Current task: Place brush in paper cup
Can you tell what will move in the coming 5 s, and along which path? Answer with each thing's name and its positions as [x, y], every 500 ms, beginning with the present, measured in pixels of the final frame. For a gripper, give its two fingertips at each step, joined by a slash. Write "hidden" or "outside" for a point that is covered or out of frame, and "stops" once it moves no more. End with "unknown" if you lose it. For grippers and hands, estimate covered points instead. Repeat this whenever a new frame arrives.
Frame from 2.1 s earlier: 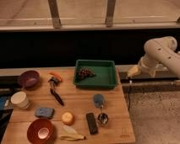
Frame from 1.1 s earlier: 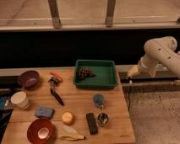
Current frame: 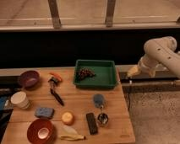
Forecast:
robot's right gripper: [128, 76]/[148, 76] [118, 76]/[137, 72] [96, 78]/[113, 70] [82, 88]/[97, 75] [82, 88]/[97, 75] [79, 90]/[92, 75] [58, 90]/[70, 73] [37, 94]/[45, 75] [30, 98]/[37, 79] [41, 91]/[50, 74] [50, 92]/[61, 78]

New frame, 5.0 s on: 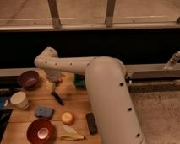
black-handled brush: [55, 90] [55, 90] [55, 90] [55, 90] [56, 91] [56, 90] [55, 88] [56, 82] [54, 78] [52, 73] [48, 69]
robot's right gripper: [50, 92]/[61, 78] [49, 92]/[59, 78] [47, 96]/[56, 82] [49, 99]/[59, 86] [53, 102]/[62, 92] [54, 98]/[57, 94] [55, 94]/[56, 94] [57, 89]/[58, 88] [57, 84]/[57, 83] [54, 80]/[55, 79] [49, 74]/[50, 73]

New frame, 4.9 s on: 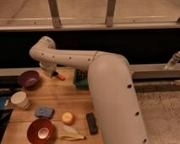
black-handled brush: [50, 69] [42, 68] [38, 71] [38, 71] [33, 72] [27, 76] [23, 80] [21, 85] [19, 90] stops
robot's right gripper: [51, 75]/[51, 74] [43, 72]/[44, 71] [40, 75]/[40, 74] [40, 75]/[40, 74] [35, 76]/[36, 75] [29, 79]/[29, 78] [25, 84]/[25, 82] [22, 90]/[22, 89] [21, 93]/[21, 92] stops

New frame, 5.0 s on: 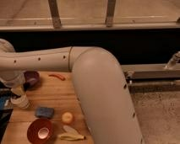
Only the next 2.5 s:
black-handled brush: [20, 91] [20, 92] [20, 93] [20, 94] [20, 96] [18, 97]
white paper cup: [20, 100] [20, 101] [19, 101] [19, 101] [18, 102] [16, 103]
robot's right gripper: [21, 93]/[21, 92] [21, 94]/[21, 93] [22, 95]/[22, 94] [22, 96]/[22, 95] [23, 98]/[23, 97] [21, 102]/[21, 96]

